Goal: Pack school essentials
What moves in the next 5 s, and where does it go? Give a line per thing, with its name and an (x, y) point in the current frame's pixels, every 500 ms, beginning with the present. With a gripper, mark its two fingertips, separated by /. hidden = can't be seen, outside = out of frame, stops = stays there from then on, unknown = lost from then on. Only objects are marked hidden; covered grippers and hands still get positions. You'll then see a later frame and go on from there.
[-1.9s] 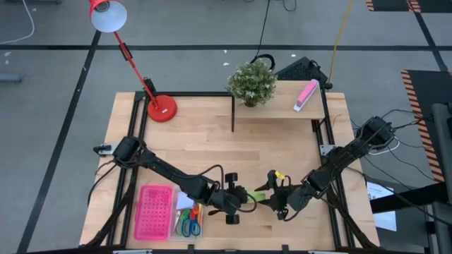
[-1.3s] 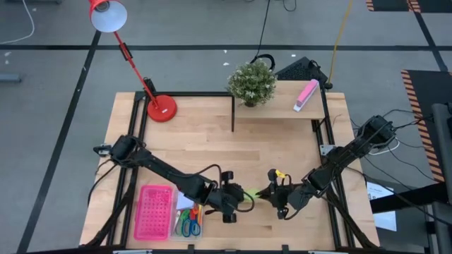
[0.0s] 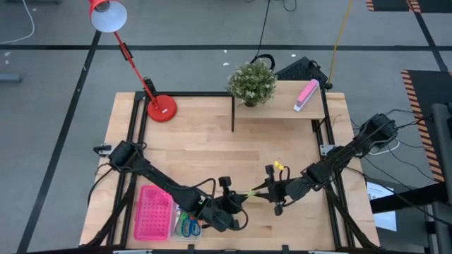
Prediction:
green sticky note pad: (246, 195) (222, 216) (200, 224) (190, 220) stops
robot's left gripper: (247, 195)/(248, 196) (226, 210)/(226, 211) (190, 238)/(190, 238) (187, 224)/(187, 225) (188, 224)/(187, 231) (183, 227)/(183, 235) (189, 213)/(189, 222) (206, 189)/(206, 196) (218, 157)/(218, 158) (220, 150)/(220, 150) (208, 153)/(208, 154)
robot's right gripper: (252, 194)/(252, 190) (260, 197)/(257, 183) (260, 199)/(257, 185) (261, 202)/(258, 187) (261, 202)/(258, 187) (261, 202)/(258, 187) (261, 202)/(258, 188) (263, 193)/(262, 186) (274, 169)/(274, 169) (277, 165)/(277, 165) (278, 167)/(278, 167)

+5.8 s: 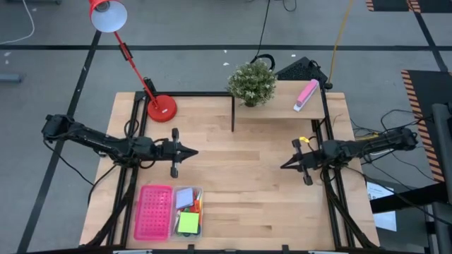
robot's left gripper: (198, 152)/(198, 153) (198, 153)/(198, 154) (198, 154)/(198, 154) (196, 153)/(196, 154) (188, 152)/(188, 152) (183, 150)/(183, 150) (177, 145)/(177, 145) stops
robot's right gripper: (281, 167)/(281, 167) (287, 162)/(287, 162) (282, 150)/(282, 150) stops

